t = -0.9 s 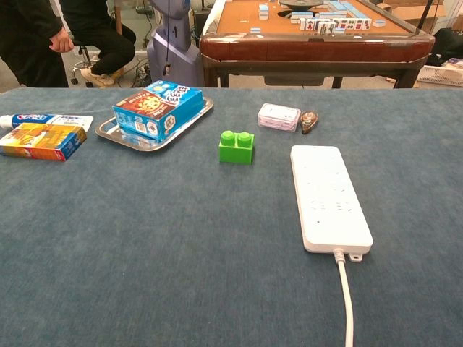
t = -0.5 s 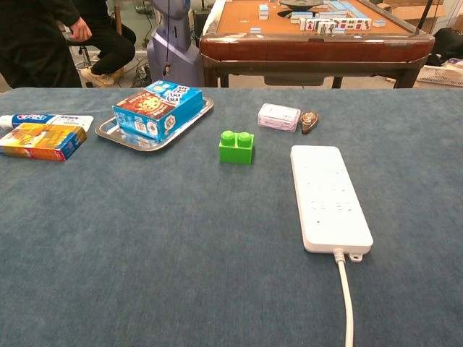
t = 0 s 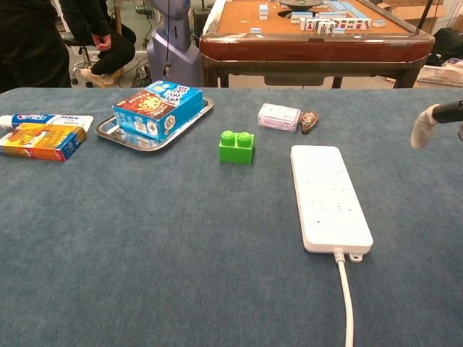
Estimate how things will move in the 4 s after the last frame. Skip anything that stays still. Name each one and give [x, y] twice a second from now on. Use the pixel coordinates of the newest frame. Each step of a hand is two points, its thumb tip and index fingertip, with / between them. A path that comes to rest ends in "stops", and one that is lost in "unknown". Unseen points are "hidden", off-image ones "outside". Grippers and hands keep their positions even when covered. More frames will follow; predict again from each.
right hand (white robot hand): [461, 132]/[417, 146] [406, 160]/[366, 176] [386, 186]/[333, 191] [384, 202]/[335, 208] [383, 212]/[337, 219] [379, 216]/[335, 223] [383, 208]/[337, 213] [417, 168]/[357, 171] outside
hand (human hand) on the left: [110, 45]/[104, 50] [91, 40]/[83, 46] [67, 41]/[62, 47] [52, 50]/[46, 57] [80, 55]/[75, 62] [87, 29]/[83, 37] [94, 5]/[90, 13] [100, 1]/[94, 5] outside

